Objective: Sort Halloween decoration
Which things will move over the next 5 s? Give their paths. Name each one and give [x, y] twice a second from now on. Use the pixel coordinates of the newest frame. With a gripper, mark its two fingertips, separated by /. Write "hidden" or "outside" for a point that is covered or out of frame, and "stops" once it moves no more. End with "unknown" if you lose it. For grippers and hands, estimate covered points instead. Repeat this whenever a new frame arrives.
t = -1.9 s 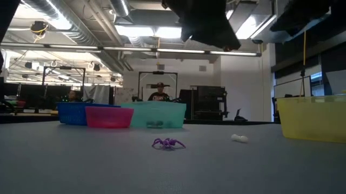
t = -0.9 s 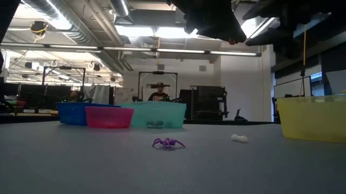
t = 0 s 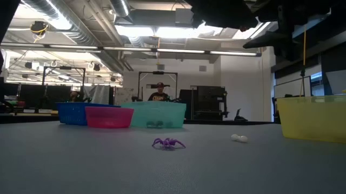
small orange decoration: [244, 27] [244, 29] [245, 29] [245, 30] [253, 38] [289, 38] [330, 25] hidden [312, 134] stops
robot's left gripper: [249, 27]/[254, 23] [249, 27]/[254, 24] [248, 28]/[253, 25] [247, 28]/[252, 26] [245, 28]/[257, 22] [246, 28]/[258, 21] [243, 32]/[254, 26] [245, 30]/[256, 22] [251, 29]/[260, 16] [210, 76]/[202, 64] [182, 127]/[165, 127]
robot's right gripper: [239, 23]/[244, 46] [240, 24]/[244, 43] [240, 26]/[241, 34] [240, 26]/[241, 33] [241, 29]/[242, 36] [277, 33]/[276, 41] outside outside outside outside outside

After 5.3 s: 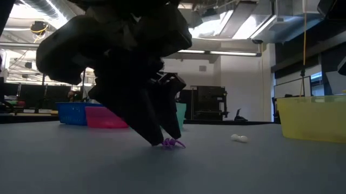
purple toy spider: [168, 143] [168, 143] [168, 143] [166, 144] [170, 140] [198, 119] [226, 96] hidden hidden hidden hidden
robot's left gripper: [179, 139]/[159, 141] [176, 143]/[156, 146] [173, 144]/[161, 145] [167, 146]/[159, 146] [166, 146]/[159, 146] [200, 123]/[197, 123] [242, 72]/[245, 69] [253, 21]/[257, 15] [283, 7]/[290, 1] [307, 53]/[316, 50] [301, 73]/[319, 66]

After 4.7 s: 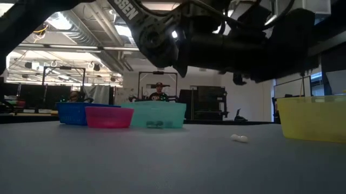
robot's left gripper: [306, 65]/[316, 62] [301, 73]/[319, 66] [276, 37]/[289, 30] [194, 31]/[200, 13] outside outside outside outside outside outside outside

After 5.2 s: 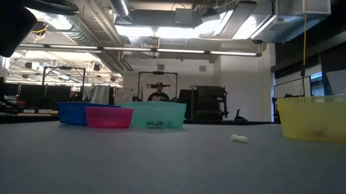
purple toy spider: hidden hidden hidden hidden hidden hidden [171, 109] [252, 55] [283, 57] [302, 72] [307, 127]
robot's left gripper: outside outside outside outside outside [30, 149]/[29, 150] [194, 117]/[201, 113] [261, 50]/[267, 44] [293, 60]/[300, 54] [300, 67]/[308, 62] [297, 69]/[310, 61]

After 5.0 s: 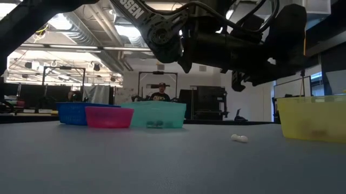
purple toy spider: [307, 127] [319, 132] stops
robot's left gripper: [297, 69]/[310, 61] [295, 66]/[312, 57] [300, 42]/[315, 30] [285, 31]/[295, 22] [274, 49]/[277, 40] [273, 49]/[276, 42] [272, 51]/[275, 44] [270, 30]/[271, 21] [257, 50]/[253, 42] [269, 88]/[260, 87] [254, 125]/[245, 127]
robot's right gripper: outside outside outside outside [271, 9]/[265, 20] [273, 28]/[266, 38] [280, 42]/[272, 51] [279, 46]/[271, 55] [279, 47]/[271, 55] [279, 48]/[271, 56] [278, 52]/[270, 60]

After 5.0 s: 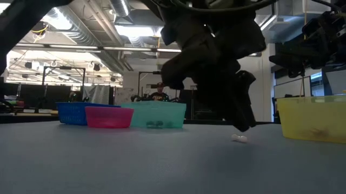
robot's left gripper: [254, 125]/[245, 127] [242, 130]/[234, 131] [240, 136]/[232, 138] [237, 141]/[229, 143] [237, 141]/[232, 142] [239, 140]/[234, 141] [239, 141]/[234, 141] [239, 141]/[234, 141] [239, 141]/[234, 141] [237, 141]/[235, 142] [237, 141]/[237, 141]

